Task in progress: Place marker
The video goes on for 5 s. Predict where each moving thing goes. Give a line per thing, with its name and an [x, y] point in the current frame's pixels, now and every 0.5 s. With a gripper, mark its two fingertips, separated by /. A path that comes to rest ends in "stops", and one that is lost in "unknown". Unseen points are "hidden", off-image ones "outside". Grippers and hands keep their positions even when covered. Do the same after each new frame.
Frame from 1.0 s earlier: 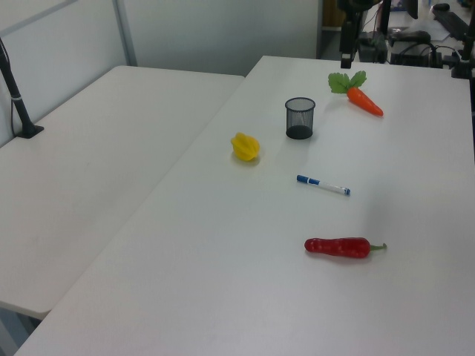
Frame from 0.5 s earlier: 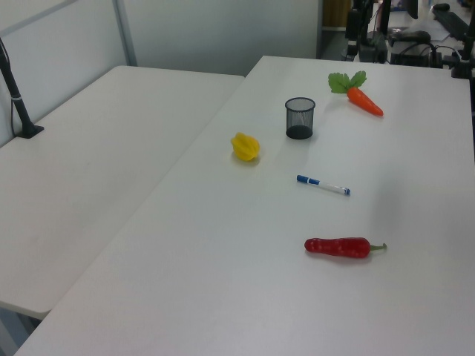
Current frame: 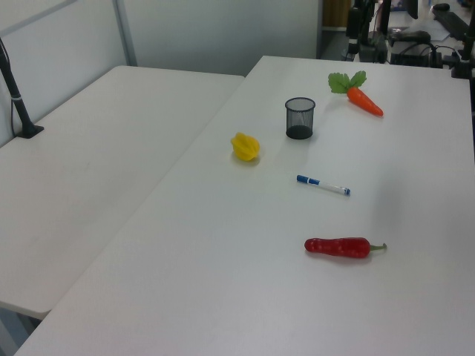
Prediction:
blue and white marker: [324, 185] [324, 185] [324, 185] [324, 185] [324, 185] [324, 185] [324, 185] [324, 180] [324, 171] [330, 139] [328, 104]
gripper: [362, 39]/[352, 52] [362, 41]/[352, 54] [362, 46]/[353, 60] [347, 75]/[337, 89] [325, 124]/[312, 141] [319, 153]/[307, 170] [315, 170]/[306, 185] [313, 178]/[309, 183] [309, 174]/[307, 177] [318, 133]/[315, 136] [316, 99]/[314, 102]

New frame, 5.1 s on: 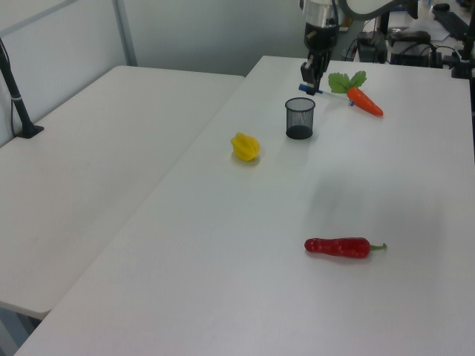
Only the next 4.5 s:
blue and white marker: [327, 95] [305, 78] [294, 77] [289, 83] [292, 97] [299, 110] stops
gripper: [314, 92]/[311, 94] [295, 70]/[292, 72] [286, 66]/[282, 68] [284, 73]/[281, 75] [284, 81]/[280, 83] [289, 78]/[276, 86] [290, 76]/[273, 87] [305, 76]/[293, 91] [344, 60]/[337, 78] [366, 49]/[361, 66]

